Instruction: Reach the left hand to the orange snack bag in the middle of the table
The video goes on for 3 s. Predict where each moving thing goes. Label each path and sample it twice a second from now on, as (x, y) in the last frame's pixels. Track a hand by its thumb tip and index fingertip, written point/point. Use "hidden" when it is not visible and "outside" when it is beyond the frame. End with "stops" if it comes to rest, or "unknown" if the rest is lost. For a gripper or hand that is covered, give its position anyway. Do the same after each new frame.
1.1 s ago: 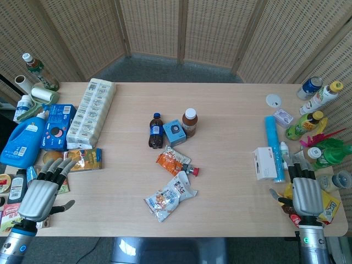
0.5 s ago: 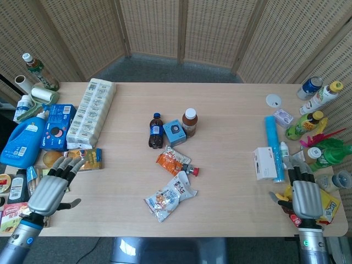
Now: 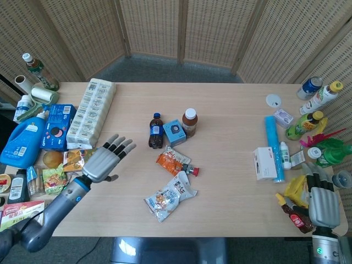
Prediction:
orange snack bag: (173, 161) (173, 161) (173, 161) (173, 161) (167, 162) (157, 161) (143, 155)
left robot hand: (118, 176)/(136, 145) (144, 172)/(167, 148) (156, 173)/(180, 152) (163, 171)/(181, 154) (162, 171)/(176, 159) (151, 172)/(161, 156) (136, 167)/(142, 147)
right robot hand: (284, 197)/(303, 163) (297, 201)/(319, 168) (302, 202)/(325, 171) (305, 205)/(329, 174) (301, 204)/(325, 172) (290, 200)/(311, 168) (281, 197)/(299, 164)

